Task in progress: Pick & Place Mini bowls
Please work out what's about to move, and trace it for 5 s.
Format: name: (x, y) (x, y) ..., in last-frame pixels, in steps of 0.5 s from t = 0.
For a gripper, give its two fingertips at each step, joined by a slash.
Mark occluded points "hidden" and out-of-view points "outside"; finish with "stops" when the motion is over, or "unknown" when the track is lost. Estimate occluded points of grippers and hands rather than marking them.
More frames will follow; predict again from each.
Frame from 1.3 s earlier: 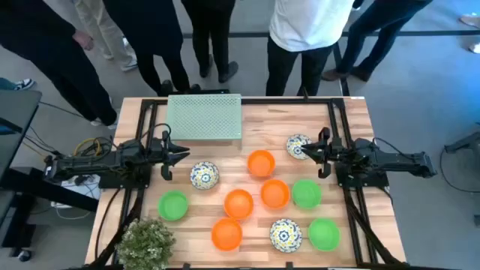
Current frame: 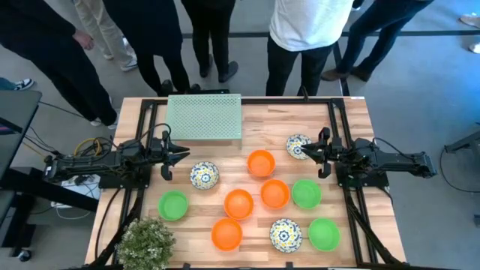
robot's left gripper: (190, 150)/(190, 153) (190, 150)/(190, 153) (190, 150)/(190, 153) (189, 149)/(189, 152) (192, 144)/(192, 147) (195, 144)/(195, 151) (202, 176)/(201, 183) (203, 186)/(203, 193) (203, 186)/(202, 193) (204, 185)/(204, 187) (204, 186)/(204, 186)
robot's right gripper: (301, 149)/(301, 146) (301, 149)/(301, 146) (301, 149)/(301, 146) (301, 149)/(301, 146) (307, 145)/(307, 140) (290, 143)/(290, 131) (280, 146)/(281, 134) stops

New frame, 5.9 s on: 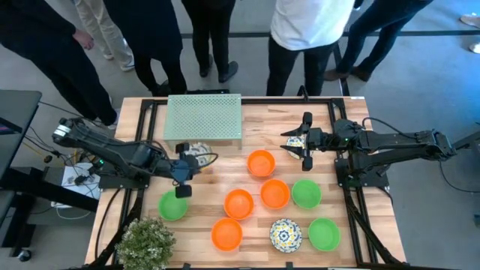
blue and yellow patterned bowl: (198, 156) (187, 128) (175, 115) stops
robot's left gripper: (200, 169)/(200, 169) (191, 141)/(191, 142) (182, 127)/(183, 128) (180, 126)/(180, 126) (179, 127)/(180, 128) (179, 122)/(181, 129) (189, 121)/(192, 129) (203, 145)/(204, 154) (210, 160)/(210, 168) stops
robot's right gripper: (280, 146)/(280, 135) (280, 146)/(280, 135) (280, 146)/(280, 135) (280, 146)/(280, 135) (280, 146)/(280, 135) (280, 146)/(280, 135) (279, 146)/(279, 136) (272, 151)/(273, 141) (267, 164)/(267, 155) (261, 178)/(261, 170) (257, 180)/(257, 172)

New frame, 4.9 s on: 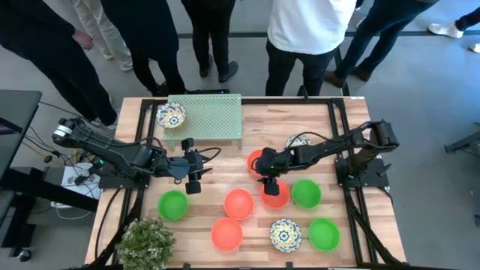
orange bowl: (261, 164) (261, 163) (257, 159) (245, 143) (236, 126) (226, 112) (215, 113) (220, 126) (219, 132) stops
robot's left gripper: (211, 160)/(212, 168) (211, 160)/(212, 169) (210, 170)/(210, 178) (201, 158)/(202, 167) (193, 150)/(195, 160) (195, 147)/(196, 156) (195, 147)/(196, 156) (207, 135)/(208, 144) (216, 143)/(215, 152) (216, 142)/(215, 149) (215, 145)/(214, 145)
robot's right gripper: (257, 180)/(257, 172) (258, 178)/(258, 174) (255, 173)/(255, 173) (241, 159)/(241, 159) (230, 136)/(230, 136) (222, 127)/(222, 127) (213, 128)/(213, 128) (222, 141)/(222, 141) (223, 147)/(223, 147) (224, 151)/(224, 150) (220, 148)/(219, 146)

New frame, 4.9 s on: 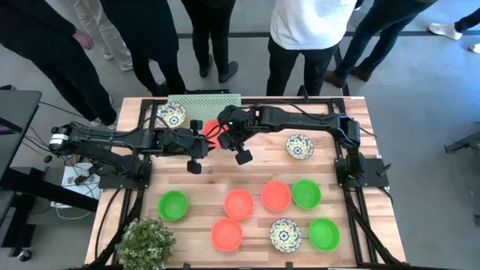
orange bowl: (217, 134) (214, 129) (210, 121) (205, 110) stops
robot's left gripper: (215, 144)/(215, 146) (214, 143)/(214, 143) (213, 132)/(213, 132) (210, 124)/(210, 124) (210, 124)/(210, 124) (207, 124)/(208, 125) (206, 118)/(207, 124) (210, 129)/(211, 138) (220, 147)/(219, 156) (220, 143)/(220, 152) (220, 142)/(220, 151)
robot's right gripper: (222, 150)/(221, 149) (224, 145)/(221, 137) (258, 147)/(255, 137) (280, 152)/(279, 145) (287, 158)/(286, 151) (283, 161)/(282, 153) (283, 161)/(282, 153) (287, 175)/(284, 163) (301, 201)/(303, 192) (304, 210)/(306, 201) (305, 207)/(306, 203)

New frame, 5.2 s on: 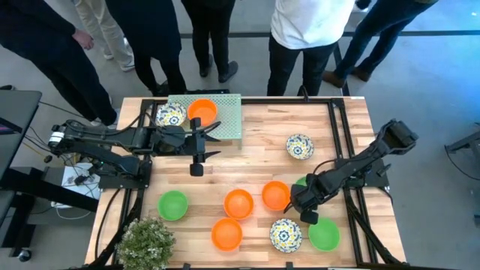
green bowl: (307, 191) (299, 181) (291, 171) (270, 150) (249, 129) (239, 118) (234, 112) (233, 113) stops
robot's left gripper: (220, 142)/(221, 151) (220, 141)/(221, 151) (221, 151)/(220, 161) (216, 167)/(215, 175) (214, 172)/(214, 178) stops
robot's right gripper: (306, 206)/(306, 205) (301, 203)/(301, 203) (289, 186)/(289, 186) (269, 160)/(269, 160) (250, 142)/(250, 142) (243, 131)/(243, 131) (240, 124)/(240, 124) (238, 125)/(238, 125) (238, 125)/(237, 124) (235, 126)/(233, 121) (235, 126)/(232, 118)

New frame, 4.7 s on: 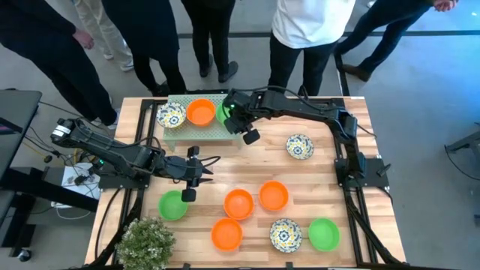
robot's left gripper: (213, 174)/(212, 179) (213, 174)/(213, 179) (205, 167)/(205, 171) (200, 163)/(200, 169) (202, 173)/(202, 183) (189, 201)/(188, 210) (178, 193)/(179, 201) (175, 187)/(176, 194) (176, 187)/(177, 195) (179, 189)/(180, 197) (178, 194)/(179, 201)
robot's right gripper: (234, 127)/(231, 121) (240, 125)/(237, 117) (274, 138)/(272, 131) (271, 138)/(271, 132) (264, 145)/(264, 139) (265, 163)/(264, 157) (275, 162)/(275, 156) (271, 165)/(270, 159) (270, 161)/(269, 155) stops

